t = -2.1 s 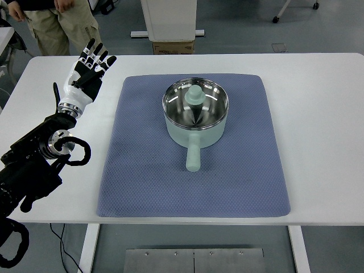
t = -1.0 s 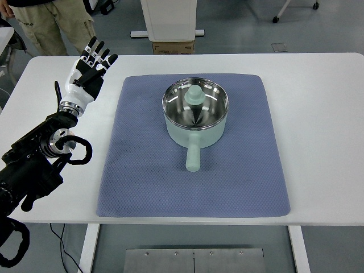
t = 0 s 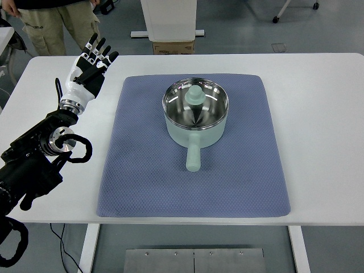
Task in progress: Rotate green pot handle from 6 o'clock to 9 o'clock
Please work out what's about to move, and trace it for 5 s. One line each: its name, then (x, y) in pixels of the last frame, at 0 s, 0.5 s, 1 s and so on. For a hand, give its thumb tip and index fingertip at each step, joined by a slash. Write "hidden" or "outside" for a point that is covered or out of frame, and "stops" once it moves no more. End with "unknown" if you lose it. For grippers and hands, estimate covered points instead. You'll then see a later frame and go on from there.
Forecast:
black and white robot hand: (117, 53)/(96, 34) (120, 43)/(101, 20) (127, 41)/(109, 5) (147, 50)/(135, 0) (165, 83)/(176, 11) (176, 122)/(211, 41) (184, 152)/(233, 86) (189, 180)/(247, 136) (187, 195)/(248, 167) (181, 194)/(242, 175) (174, 196)/(234, 184)

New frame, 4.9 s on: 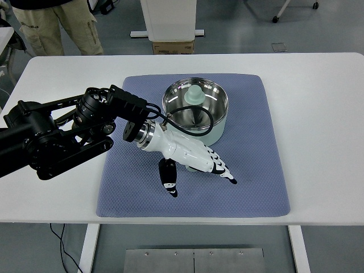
green pot with lid: (195, 117) (195, 117) (194, 117) (192, 117) (190, 117) (188, 115) (184, 114) (180, 112) (179, 110) stops
black and white robot hand: (176, 196)/(236, 183) (169, 193)/(228, 185) (162, 188)/(221, 182) (150, 182)/(208, 179) (136, 174)/(193, 173) (122, 166)/(179, 168) (108, 156)/(164, 160) (90, 151)/(146, 156) (80, 142)/(134, 146) (80, 144)/(134, 147) (119, 168)/(179, 164)

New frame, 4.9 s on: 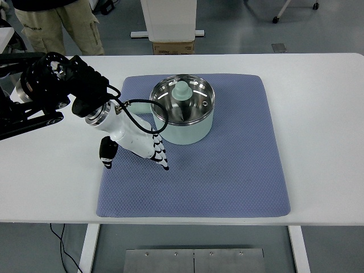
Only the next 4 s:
black and white robot hand: (109, 168)/(168, 169) (164, 169)/(227, 139) (165, 110)/(200, 54) (141, 62)/(146, 8) (117, 45)/(103, 4) (108, 54)/(87, 23) (100, 56)/(78, 33) (108, 63)/(86, 43) (118, 70)/(96, 51)

